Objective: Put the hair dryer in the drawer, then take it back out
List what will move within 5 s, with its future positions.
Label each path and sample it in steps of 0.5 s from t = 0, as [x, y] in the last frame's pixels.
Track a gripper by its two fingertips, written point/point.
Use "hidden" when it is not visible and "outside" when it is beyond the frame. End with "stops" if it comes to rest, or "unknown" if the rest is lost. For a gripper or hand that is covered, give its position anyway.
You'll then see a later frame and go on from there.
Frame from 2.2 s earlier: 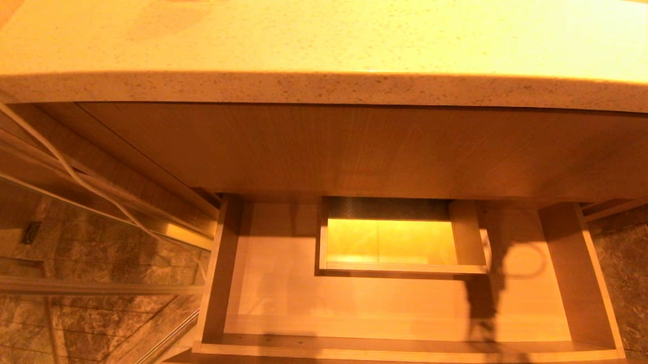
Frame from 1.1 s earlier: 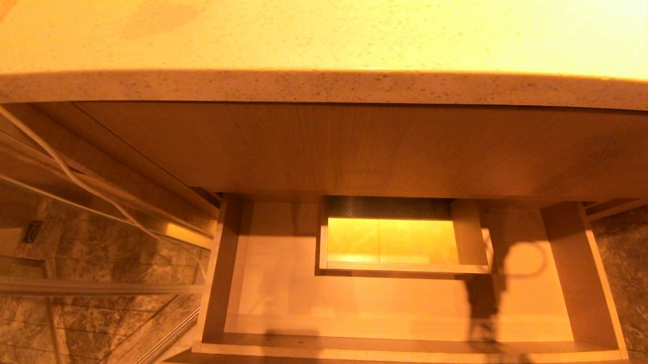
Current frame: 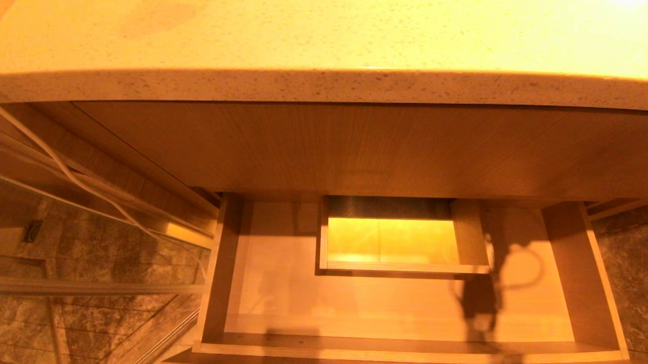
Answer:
white hair dryer: hidden hidden hidden hidden hidden hidden hidden hidden hidden [646, 251] [642, 313]

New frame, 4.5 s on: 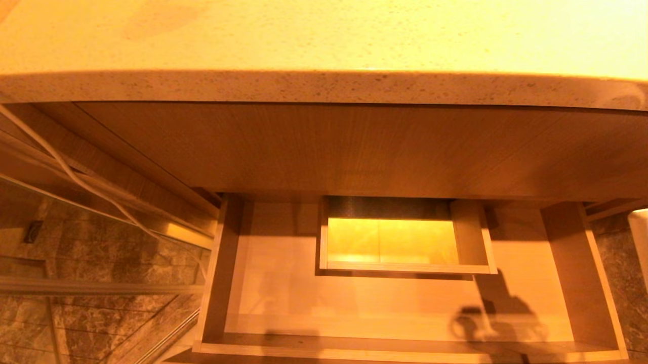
white hair dryer: [646, 251] [642, 317] [640, 288] [632, 276] [624, 295] [619, 293] [601, 267] [595, 258] [589, 267] [600, 309] [602, 330]

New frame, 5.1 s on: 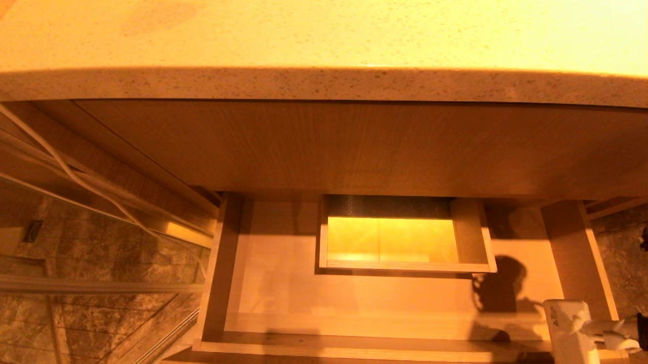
white hair dryer: [602, 334] [597, 316] [593, 315] [589, 325] [578, 329] [570, 328] [566, 313] [563, 316] [558, 315] [552, 312] [552, 311]
robot's right gripper: outside outside outside outside outside [643, 313]/[647, 309] [627, 305]/[631, 300] [617, 305]/[621, 301] [611, 294]/[615, 290] [602, 308]/[620, 289] [616, 304]/[645, 277]

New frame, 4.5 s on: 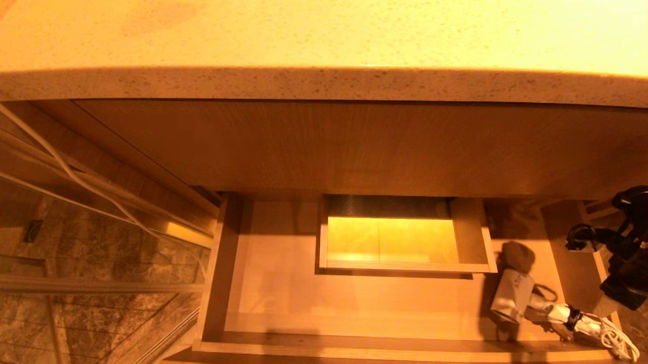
robot's right gripper: [602, 307]/[620, 288] [620, 305]/outside outside outside outside outside outside outside outside outside [642, 332]/[643, 332]

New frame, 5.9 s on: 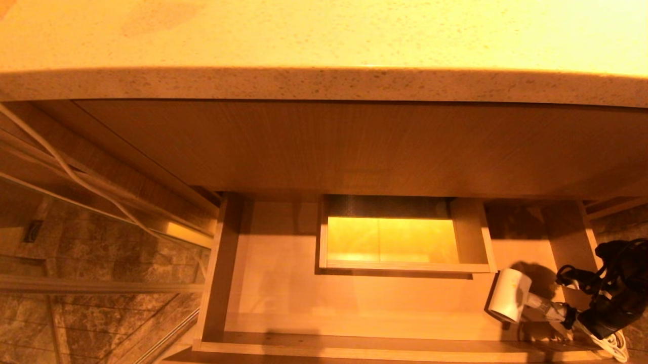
white hair dryer: [548, 310] [543, 309] [542, 308] [542, 307] [542, 306] [542, 306] [542, 306] [542, 306] [542, 306] [539, 297] [538, 289]
wooden drawer: [407, 281] [407, 281] [407, 281] [407, 281] [407, 281] [407, 281] [407, 281] [407, 281] [407, 281] [406, 272] [406, 265]
robot's right gripper: [596, 326]/[597, 326] [585, 316]/[586, 315] [597, 299]/[598, 298] [646, 302]/[647, 301] outside outside outside outside outside outside outside

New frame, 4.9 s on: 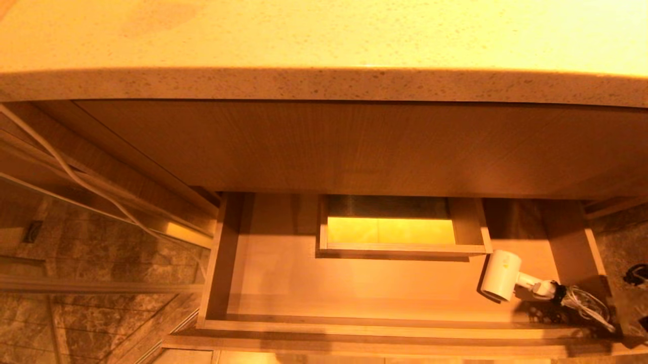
white hair dryer: [538, 288] [538, 290] [541, 301] [545, 314] [545, 314] [545, 314] [541, 302] [532, 266] [521, 222] hidden hidden
wooden drawer: [406, 264] [406, 266] [407, 276] [408, 287] [408, 287] [408, 287] [407, 276] [405, 246] [404, 213] [402, 191] [402, 184]

